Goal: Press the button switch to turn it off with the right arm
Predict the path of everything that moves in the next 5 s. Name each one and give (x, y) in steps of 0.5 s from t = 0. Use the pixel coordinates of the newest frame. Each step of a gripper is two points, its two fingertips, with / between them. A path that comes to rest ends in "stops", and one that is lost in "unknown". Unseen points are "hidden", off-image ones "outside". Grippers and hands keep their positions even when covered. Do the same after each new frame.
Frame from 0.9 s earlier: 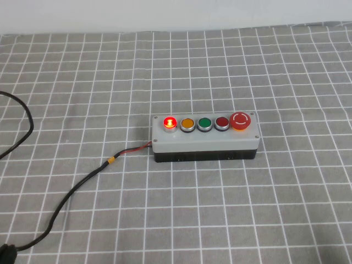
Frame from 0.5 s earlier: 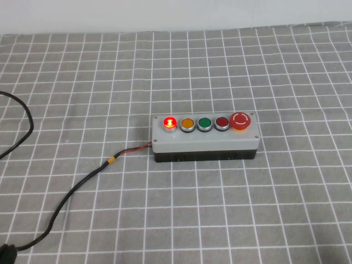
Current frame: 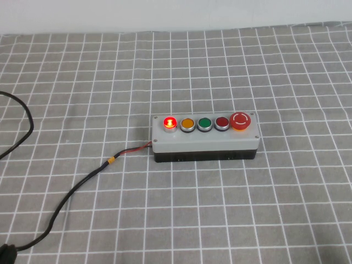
robot's right gripper: outside outside outside outside (255, 143)/(255, 143) (172, 110)/(172, 110) (171, 114)/(171, 114) (172, 112)/(172, 112) (172, 113)/(172, 113) (173, 116)/(173, 116) (174, 120)/(174, 120)

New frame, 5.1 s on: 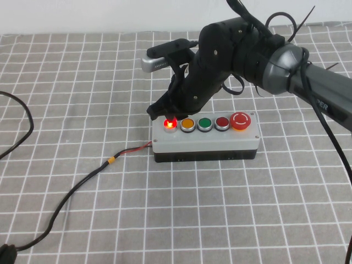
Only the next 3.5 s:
robot's right gripper: (174, 120)/(174, 120) (182, 104)/(182, 104) (268, 113)/(268, 113) (342, 168)/(342, 168) outside outside outside outside

